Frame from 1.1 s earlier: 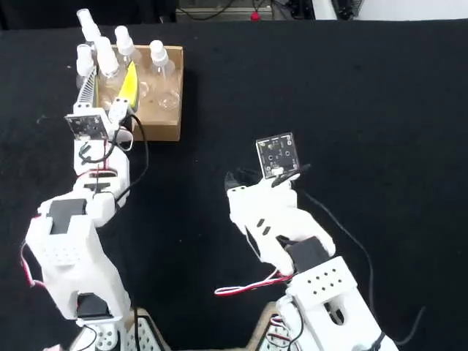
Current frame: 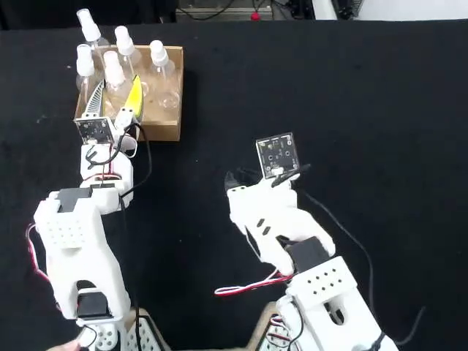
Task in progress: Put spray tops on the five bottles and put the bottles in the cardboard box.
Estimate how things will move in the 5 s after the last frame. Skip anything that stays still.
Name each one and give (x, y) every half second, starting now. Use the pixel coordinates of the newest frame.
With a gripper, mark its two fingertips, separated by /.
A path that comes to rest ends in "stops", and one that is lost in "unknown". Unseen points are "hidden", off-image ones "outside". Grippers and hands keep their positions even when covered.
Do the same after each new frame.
left gripper: (104, 79)/(137, 75) (104, 80)/(137, 75) (105, 87)/(141, 81) (105, 92)/(143, 86) (103, 93)/(144, 87) (101, 93)/(144, 89) (94, 103)/(140, 99) (81, 156)/(99, 151) (80, 202)/(87, 198) (89, 228)/(95, 225) (92, 235)/(99, 232)
right gripper: (229, 173)/(238, 169) (229, 173)/(238, 169) (229, 173)/(238, 169) (229, 173)/(238, 169) (229, 173)/(238, 169) (229, 173)/(238, 169) (229, 173)/(238, 169) (229, 173)/(238, 169) (252, 195)/(260, 193) (278, 225)/(286, 223) (291, 234)/(299, 233)

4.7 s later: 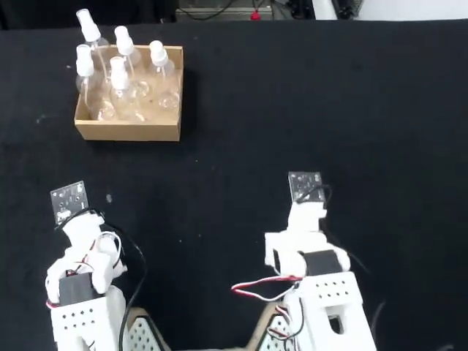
right gripper: (285, 234)/(293, 233) (295, 234)/(303, 234) (305, 235)/(313, 235) (314, 235)/(322, 236) stops

